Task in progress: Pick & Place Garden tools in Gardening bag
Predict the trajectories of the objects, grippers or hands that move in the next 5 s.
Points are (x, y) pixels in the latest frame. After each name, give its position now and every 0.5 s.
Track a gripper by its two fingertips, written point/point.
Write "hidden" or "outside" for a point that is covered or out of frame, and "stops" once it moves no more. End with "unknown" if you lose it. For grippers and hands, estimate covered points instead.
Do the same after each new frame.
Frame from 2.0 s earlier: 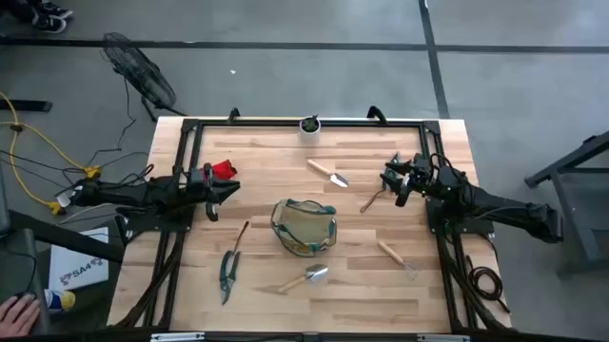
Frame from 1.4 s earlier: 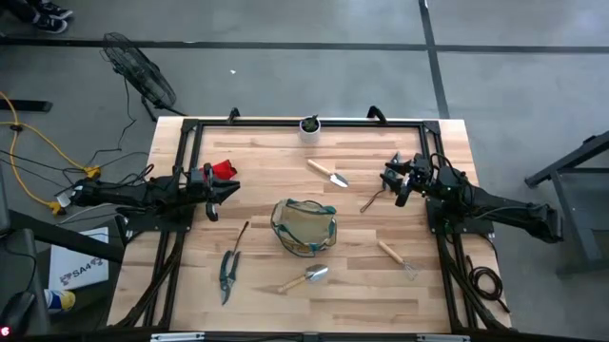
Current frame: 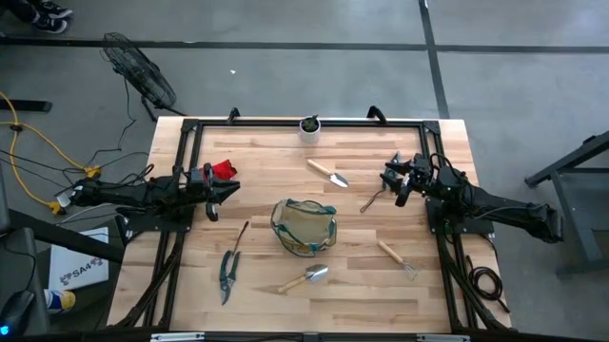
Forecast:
robot's right gripper: (380, 174)/(385, 165) (380, 174)/(385, 165) (380, 174)/(385, 165) (380, 174)/(385, 165) (380, 173)/(383, 169) (379, 178)/(380, 176) (377, 175)/(378, 178) (378, 178)/(385, 182) (372, 194)/(382, 199) (363, 199)/(373, 196) (362, 204)/(360, 190)

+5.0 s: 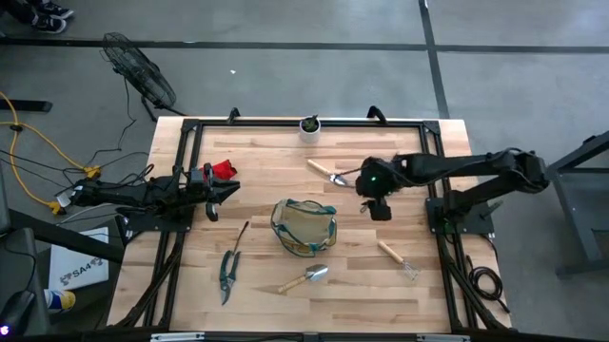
robot's right gripper: (362, 204)/(360, 190) (371, 210)/(364, 199) (367, 211)/(359, 200) (370, 213)/(364, 202) (372, 210)/(366, 199) (374, 208)/(369, 200) (375, 210)/(371, 203) (374, 209)/(372, 205) (374, 208)/(372, 206) (372, 210)/(372, 210) (368, 207)/(368, 207)

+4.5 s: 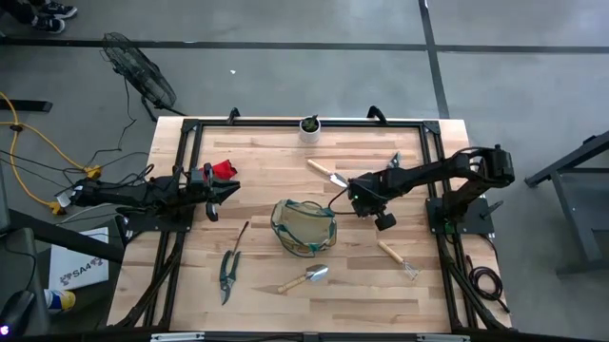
green pruning shears with strap: (391, 172) hidden hidden hidden (362, 189) (368, 189) (363, 202) (354, 206) (348, 218) (340, 224) (335, 225)
robot's right gripper: (372, 210)/(372, 210) (368, 207)/(368, 207) (369, 194)/(369, 194) (371, 181)/(371, 181) (368, 165)/(368, 165) (370, 171)/(370, 171) (371, 179)/(371, 179) (356, 183)/(356, 183) (350, 198)/(350, 198) (340, 205)/(340, 205) (335, 204)/(335, 204)

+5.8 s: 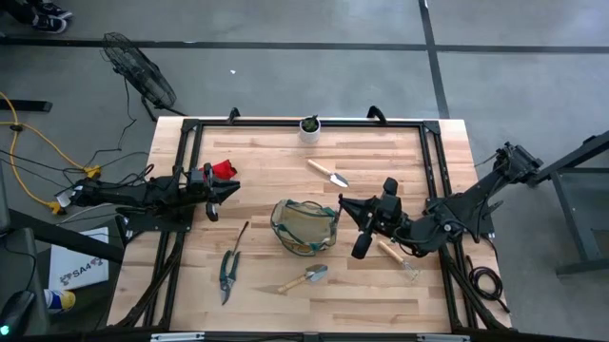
green pruning shears with strap: (336, 223) (338, 224) (338, 225) (334, 227) (331, 230) (330, 232) (330, 233) stops
robot's right gripper: (340, 201)/(340, 201) (340, 203)/(340, 203) (339, 208)/(339, 208) (330, 211)/(330, 211) (324, 218)/(324, 218) (320, 223)/(320, 223) (328, 223)/(328, 223) (333, 231)/(333, 231) (331, 223)/(331, 223) (327, 223)/(327, 222) (330, 232)/(330, 232)

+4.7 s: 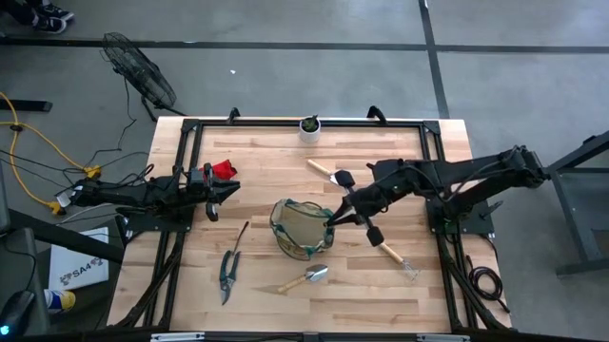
robot's right gripper: (327, 225)/(327, 225) (331, 237)/(331, 237) (332, 234)/(332, 234) (331, 235)/(331, 235) (328, 231)/(328, 231) (321, 230)/(314, 220) (316, 182)/(320, 168) (332, 165)/(340, 156) (345, 155)/(355, 147) (342, 166)/(348, 157) (332, 169)/(337, 158)

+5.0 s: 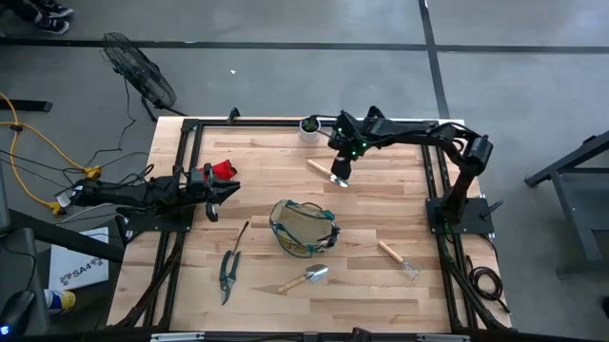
narrow wooden-handled trowel: (328, 173) (328, 173) (328, 173) (328, 173) (328, 174) (326, 176) (325, 167) (321, 153) (319, 150) (320, 162) (319, 167)
robot's left gripper: (239, 185)/(240, 188) (239, 185)/(240, 188) (239, 185)/(240, 188) (239, 185)/(240, 188) (239, 185)/(240, 188) (239, 185)/(240, 188) (239, 185)/(240, 188) (238, 181)/(239, 184) (234, 172)/(234, 174) (242, 163)/(244, 176) (286, 152)/(293, 169)
robot's right gripper: (332, 169)/(337, 158) (327, 177)/(332, 165) (325, 178)/(331, 167) (326, 178)/(331, 168) (326, 182)/(329, 175) (328, 179)/(329, 177) (326, 169)/(326, 167) (322, 156)/(323, 154) (316, 153)/(318, 151) (319, 164)/(321, 162) (318, 169)/(320, 167)

